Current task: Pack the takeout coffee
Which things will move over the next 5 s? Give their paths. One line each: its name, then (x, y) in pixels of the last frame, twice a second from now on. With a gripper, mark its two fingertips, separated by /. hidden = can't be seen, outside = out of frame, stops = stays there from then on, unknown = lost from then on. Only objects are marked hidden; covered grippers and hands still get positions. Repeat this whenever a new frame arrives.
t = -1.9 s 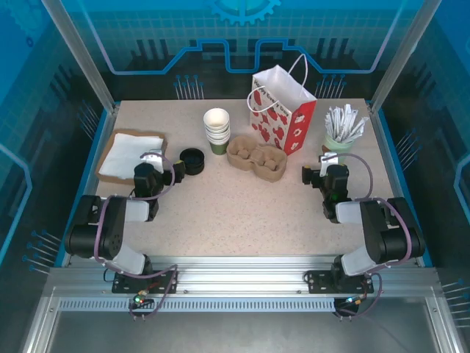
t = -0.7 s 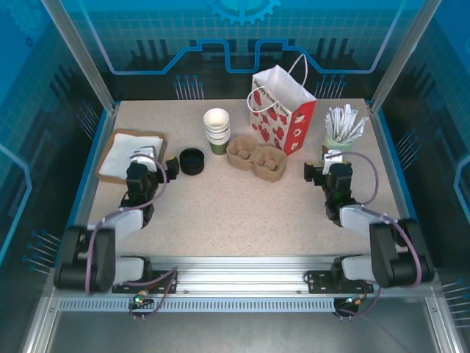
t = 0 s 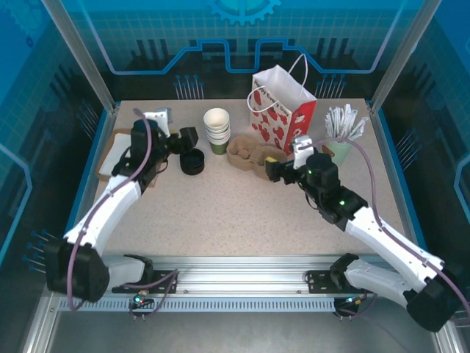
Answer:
green paper cup: (217, 125) (217, 125) (216, 126) (216, 125) (215, 121) (215, 102) (228, 173) (236, 196) stops
robot's left gripper: (174, 133)/(194, 131) (196, 118)/(206, 117) (202, 118)/(207, 118) (204, 117)/(206, 117) (205, 112)/(206, 112) (202, 94)/(203, 95) (215, 161)/(216, 162) (226, 188)/(228, 188) (225, 188)/(233, 190) (177, 154)/(192, 153) (173, 152)/(185, 150)
robot's right gripper: (271, 158)/(297, 149) (253, 165)/(278, 152) (249, 169)/(273, 155) (247, 172)/(271, 158) (246, 172)/(270, 158) (248, 167)/(272, 152) (269, 166)/(296, 153) (275, 176)/(301, 164) (275, 178)/(301, 167) (257, 179)/(281, 164) (238, 181)/(260, 164)

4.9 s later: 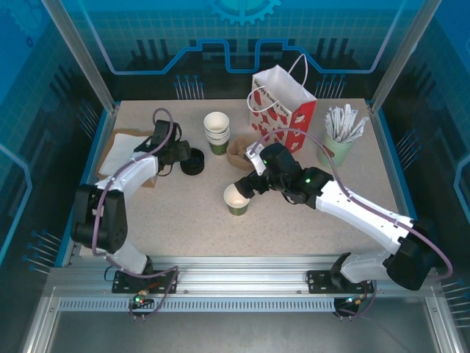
black cup lid: (192, 158) (192, 158) (192, 157) (193, 157) (194, 157) (194, 155) (203, 150) (213, 144) (218, 141) (219, 140) (223, 142)
robot's left gripper: (171, 153)/(184, 150) (177, 154)/(185, 153) (180, 153)/(183, 153) (180, 153)/(183, 153) (180, 154)/(184, 154) (181, 154)/(183, 154) (182, 149)/(183, 149) (209, 149)/(209, 149) (218, 148)/(218, 148) stops
robot's right gripper: (240, 181)/(262, 163) (232, 182)/(253, 164) (231, 183)/(252, 165) (231, 183)/(252, 165) (231, 184)/(252, 166) (232, 184)/(253, 166) (240, 176)/(262, 159) (227, 154)/(244, 144) (219, 143)/(231, 136) (217, 144)/(227, 138) (216, 145)/(225, 139)

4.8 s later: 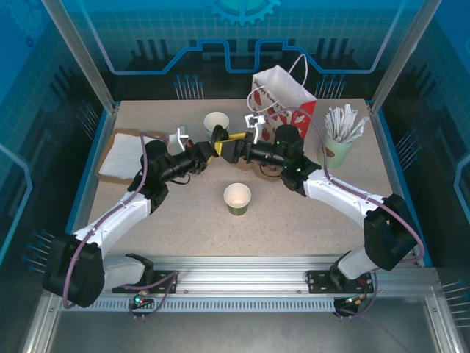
black cup lid: (219, 139) (229, 147) (239, 156) (244, 166) (241, 177) (239, 189) (238, 196) stops
robot's left gripper: (219, 147)/(219, 147) (219, 147)/(219, 147) (214, 152)/(217, 146) (191, 169)/(208, 164) (178, 173)/(199, 168) (176, 175)/(196, 170) stops
robot's right gripper: (217, 144)/(226, 138) (217, 144)/(225, 140) (228, 144)/(238, 141) (240, 182)/(253, 173) (234, 198)/(245, 186) stops

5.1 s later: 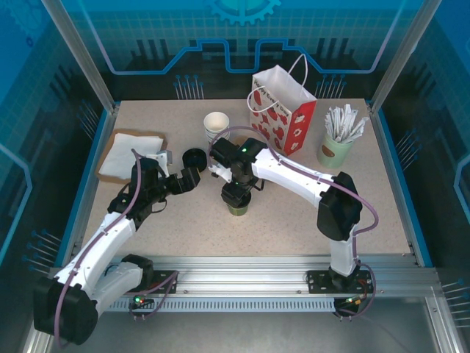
robot's left gripper: (176, 177)/(196, 173) (176, 180)/(196, 176) (177, 182)/(198, 177) (179, 183)/(199, 178) (200, 193)/(211, 189) (217, 195)/(224, 192) (218, 197)/(225, 194) (219, 198)/(226, 195) (219, 198)/(226, 194) (216, 194)/(227, 192) (221, 196)/(232, 195)
robot's right gripper: (233, 201)/(243, 189) (234, 202)/(244, 190) (233, 201)/(244, 188) (232, 202)/(244, 187) (231, 202)/(244, 186) (231, 202)/(244, 186) (231, 202)/(244, 186) (232, 204)/(245, 187) (230, 203)/(244, 186) (244, 190)/(259, 181) (245, 192)/(257, 186)

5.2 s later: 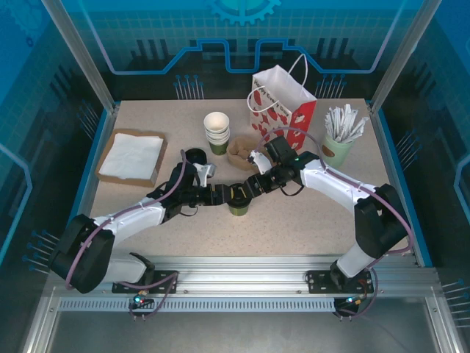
robot's left gripper: (222, 194)/(233, 194) (220, 190)/(233, 189) (206, 178)/(223, 179) (198, 173)/(218, 175) (187, 164)/(207, 163) (192, 161)/(211, 159) (196, 147)/(215, 146) stops
robot's right gripper: (245, 192)/(256, 187) (247, 188)/(261, 182) (259, 174)/(278, 162) (256, 170)/(275, 156) (250, 169)/(268, 153) (247, 157)/(265, 141) (239, 153)/(255, 138) (248, 154)/(257, 144) (253, 157)/(261, 148) (253, 156)/(258, 149) (253, 156)/(257, 151)

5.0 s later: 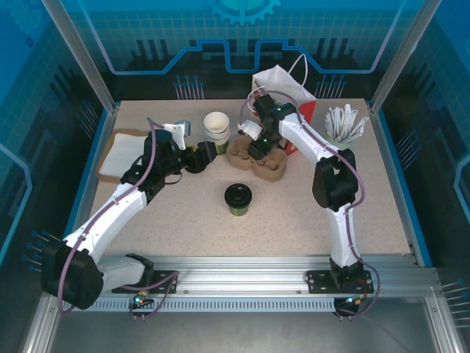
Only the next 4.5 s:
green paper cup: (238, 200) (238, 200) (238, 200) (238, 200) (237, 200) (234, 201) (229, 203) (225, 204) stops
black cup lid: (238, 196) (238, 196) (238, 196) (238, 196) (237, 196) (234, 197) (228, 199) (224, 200) stops
brown cardboard cup carrier: (256, 157) (256, 154) (261, 152) (279, 187) (283, 209) (272, 208) (266, 208) stops
robot's left gripper: (196, 148)/(215, 146) (196, 149)/(215, 147) (194, 153)/(214, 152) (192, 157)/(211, 157) (193, 158)/(211, 157) (192, 157)/(211, 157) (192, 159)/(211, 158) stops
robot's right gripper: (253, 156)/(257, 151) (253, 153)/(256, 149) (259, 152)/(263, 148) (278, 192)/(284, 188) (276, 206)/(282, 203) (268, 206)/(273, 203) (258, 207)/(263, 204) (257, 207)/(263, 203) (255, 210)/(267, 202) (252, 204)/(268, 193)

